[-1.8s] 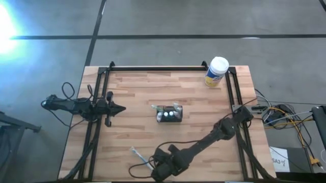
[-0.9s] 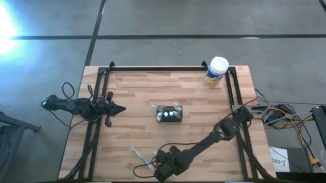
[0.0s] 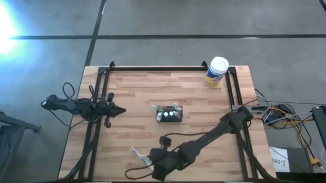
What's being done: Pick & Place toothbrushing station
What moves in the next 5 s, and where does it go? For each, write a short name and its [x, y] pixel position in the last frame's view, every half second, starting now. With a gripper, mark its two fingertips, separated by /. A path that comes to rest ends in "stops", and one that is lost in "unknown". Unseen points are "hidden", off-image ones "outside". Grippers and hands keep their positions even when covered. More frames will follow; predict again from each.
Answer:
pale wrapped toothbrush: hidden hidden [165, 132] [166, 132] [164, 131] [161, 129] [159, 127] [158, 126] [159, 126] [156, 127] [154, 126]
robot's left gripper: [125, 110]/[125, 111] [124, 115]/[124, 116] [124, 118]/[124, 119] [130, 113]/[130, 114] [142, 113]/[142, 117] [153, 112]/[152, 121] [159, 120]/[158, 129] [161, 121]/[159, 130] [161, 123]/[160, 127] [159, 126]/[159, 126] [152, 131]/[152, 131]
robot's right gripper: [152, 157]/[152, 156] [153, 147]/[153, 147] [159, 138]/[159, 138] [168, 133]/[168, 132] [166, 129]/[166, 128] [162, 127]/[161, 127] [161, 127]/[161, 127] [161, 125]/[161, 124] [161, 125]/[161, 125] [161, 126]/[161, 125] [164, 129]/[163, 124]

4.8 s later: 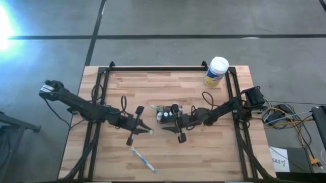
pale wrapped toothbrush: [152, 130] [156, 121] [158, 115] [157, 113] [158, 113] [161, 115] stops
robot's left gripper: [153, 130]/[153, 130] [155, 123]/[155, 123] [157, 111]/[157, 112] [154, 110]/[154, 110] [158, 111]/[158, 111] [162, 114]/[162, 114] [162, 113]/[162, 114] [158, 108]/[159, 117] [138, 99]/[138, 110] [129, 106]/[129, 107] [126, 108]/[126, 108]
robot's right gripper: [162, 127]/[161, 124] [169, 127]/[169, 123] [172, 127]/[172, 127] [172, 127]/[172, 127] [172, 126]/[172, 126] [172, 126]/[172, 126] [172, 126]/[172, 126] [172, 126]/[172, 126] [172, 126]/[172, 126] [171, 124]/[171, 124] [162, 133]/[162, 133]

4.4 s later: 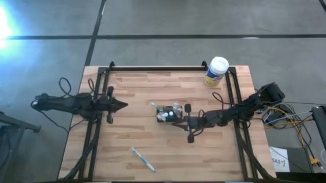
blue wrapped toothbrush: [143, 159] [143, 159] [143, 159] [143, 159] [144, 158] [148, 151] [153, 151] [158, 147] [168, 137] [178, 127] [185, 117]
robot's right gripper: [172, 124]/[172, 124] [165, 128]/[165, 128] [151, 146]/[151, 146] [141, 161]/[143, 157] [141, 162]/[144, 156] [154, 152]/[157, 146] [164, 151]/[165, 149] [164, 150]/[164, 150] [177, 134]/[177, 133] [176, 131]/[176, 131] [185, 119]/[185, 118]

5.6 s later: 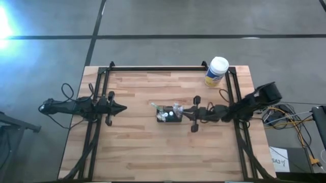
blue wrapped toothbrush: [181, 110] [179, 109] [178, 112] [178, 111] [178, 111] [177, 112] [177, 115] stops
robot's left gripper: [127, 108]/[127, 109] [127, 108]/[127, 109] [127, 108]/[127, 109] [126, 108]/[126, 108] [126, 108]/[126, 108] [126, 108]/[126, 108] [126, 108]/[126, 108] [126, 107]/[126, 107] [127, 105]/[127, 105] [125, 100]/[125, 100] [122, 87]/[122, 87]
robot's right gripper: [180, 112]/[180, 112] [179, 110]/[179, 110] [178, 112]/[178, 112] [177, 114]/[178, 113] [178, 113]/[179, 108] [178, 114]/[180, 108] [175, 113]/[177, 107] [177, 116]/[177, 113] [168, 118]/[168, 118] [176, 113]/[176, 113] [195, 96]/[195, 96]

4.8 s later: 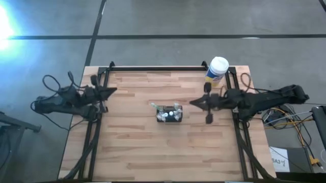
robot's left gripper: [120, 90]/[120, 90] [131, 92]/[131, 92] [124, 81]/[124, 81] [126, 88]/[126, 88] [128, 96]/[128, 96] [128, 100]/[128, 100] [126, 97]/[126, 97] [129, 104]/[129, 104] stops
robot's right gripper: [189, 103]/[189, 103] [200, 92]/[200, 92] [210, 94]/[210, 94] [209, 94]/[209, 93] [206, 97]/[206, 97] stops

